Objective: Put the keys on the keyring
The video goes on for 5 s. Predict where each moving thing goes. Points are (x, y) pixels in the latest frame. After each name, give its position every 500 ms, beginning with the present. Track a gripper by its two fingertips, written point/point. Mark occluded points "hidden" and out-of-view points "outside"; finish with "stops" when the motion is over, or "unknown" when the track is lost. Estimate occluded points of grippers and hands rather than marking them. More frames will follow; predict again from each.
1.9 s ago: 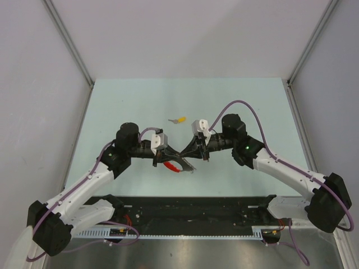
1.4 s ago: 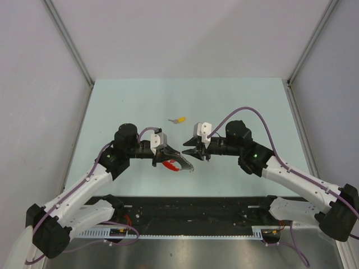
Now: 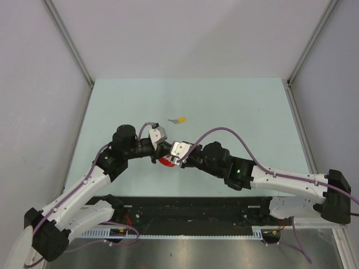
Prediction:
red-handled metal keyring holder: (171, 158) (170, 156) (170, 155) (170, 154) (171, 148) (172, 145) (175, 149) (179, 146) (179, 147) (178, 148) (178, 151)
robot's left gripper: (176, 149)/(176, 149) (175, 148)/(175, 148) (175, 147)/(175, 147) (175, 146)/(175, 146) (173, 142)/(177, 148) (160, 130)/(169, 139) (166, 134)/(173, 144) (161, 133)/(171, 143) (165, 136)/(176, 143) (167, 136)/(176, 140) (173, 139)/(174, 140)
robot's right gripper: (174, 149)/(176, 144) (173, 147)/(175, 143) (175, 144)/(176, 142) (174, 143)/(175, 140) (174, 141)/(174, 141) (180, 136)/(180, 136) (181, 140)/(181, 140) (187, 136)/(187, 136) (187, 137)/(187, 137) (187, 140)/(187, 140) (188, 142)/(188, 142)

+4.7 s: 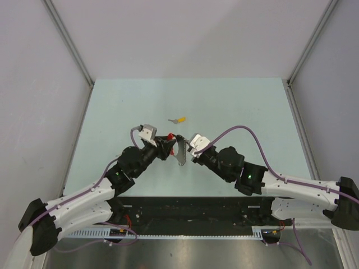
red-handled metal keyring holder: (178, 149) (178, 152) (177, 155) (175, 155) (176, 155) (178, 155) (180, 155) (182, 155) (182, 156) (182, 158) (183, 160)
robot's left gripper: (170, 137)/(175, 139) (173, 139)/(175, 140) (172, 142)/(175, 143) (170, 143)/(173, 145) (171, 143)/(174, 145) (172, 144)/(177, 149) (172, 142)/(177, 155) (175, 139)/(178, 147) (180, 141)/(181, 146) (181, 142)/(182, 146) (182, 143)/(183, 145)

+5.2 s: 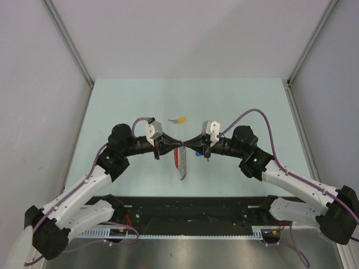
red-handled metal keyring holder: (181, 160) (177, 156) (174, 152) (178, 153) (179, 159) stops
robot's left gripper: (182, 144)/(182, 144) (180, 143)/(180, 143) (174, 142)/(174, 142) (175, 145)/(175, 145) (176, 149)/(176, 149) (176, 152)/(176, 152) (176, 152)/(176, 152) (178, 152)/(178, 152) (177, 151)/(177, 151) (160, 143)/(173, 151) (161, 147)/(173, 145)
robot's right gripper: (182, 143)/(182, 143) (184, 146)/(188, 136) (187, 146)/(194, 137) (181, 147)/(186, 138) (182, 143)/(183, 140) (184, 149)/(187, 141) (182, 152)/(184, 143) (178, 145)/(182, 137) (192, 133)/(198, 126) (189, 149)/(195, 144) (194, 147)/(201, 143)

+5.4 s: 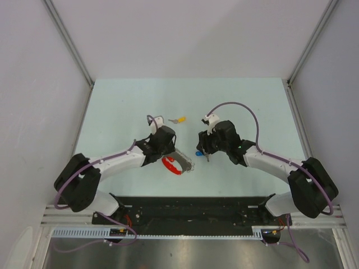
red-handled metal keyring holder: (178, 161) (178, 161) (179, 160) (175, 170) (175, 170) (175, 170) (175, 170) stops
robot's left gripper: (166, 146)/(172, 145) (168, 150)/(172, 149) (178, 146)/(180, 146) (175, 158)/(181, 161) (174, 149)/(182, 152) (177, 157)/(179, 157) (177, 156)/(180, 155) (179, 155)/(182, 155) (181, 155)/(182, 155) stops
robot's right gripper: (198, 147)/(205, 143) (201, 149)/(208, 145) (200, 148)/(207, 145) (201, 149)/(208, 145) (195, 153)/(201, 148) stops

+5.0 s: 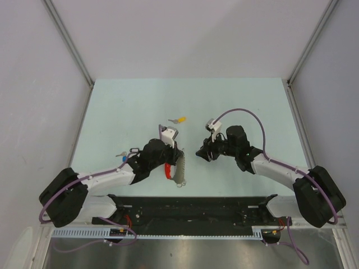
red-handled metal keyring holder: (176, 168) (179, 165) (179, 164) (181, 164) (185, 161) hidden hidden hidden hidden hidden hidden
robot's left gripper: (182, 152)/(182, 152) (185, 151)/(185, 151) (185, 151)/(185, 151) (185, 151)/(185, 151) (178, 146)/(186, 151) (169, 149)/(180, 155) (173, 152)/(181, 161) (181, 158)/(185, 164) (185, 159)/(187, 165) (180, 156)/(184, 162) (183, 157)/(185, 162)
robot's right gripper: (196, 153)/(200, 148) (188, 149)/(192, 146) (187, 148)/(190, 147) (186, 147)/(187, 146) (190, 146)/(190, 146) (191, 141)/(191, 141) (189, 147)/(189, 147) (187, 151)/(187, 151) (186, 155)/(186, 155) stops

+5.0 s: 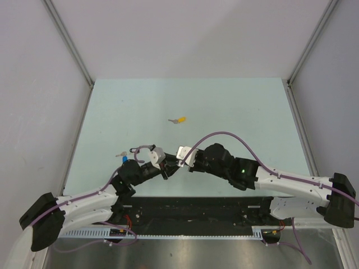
red-handled metal keyring holder: hidden hidden hidden (188, 171) (186, 161) (186, 162) (187, 163) (186, 162) (183, 162) (184, 162) (187, 164)
robot's left gripper: (183, 157)/(185, 161) (185, 158)/(186, 160) (187, 159)/(187, 159) (184, 158)/(184, 158) (185, 155)/(185, 155) (185, 155)/(185, 155) (185, 155)/(185, 155) (184, 154)/(184, 154) (182, 154)/(182, 154) (183, 154)/(183, 154) (186, 156)/(186, 156)
robot's right gripper: (188, 155)/(188, 155) (187, 156)/(187, 156) (186, 157)/(186, 157) (193, 149)/(196, 144) (191, 157)/(193, 153) (188, 154)/(190, 149) (185, 152)/(187, 149) (184, 152)/(186, 150) (183, 152)/(183, 152) (192, 147)/(193, 145) (190, 159)/(191, 156)

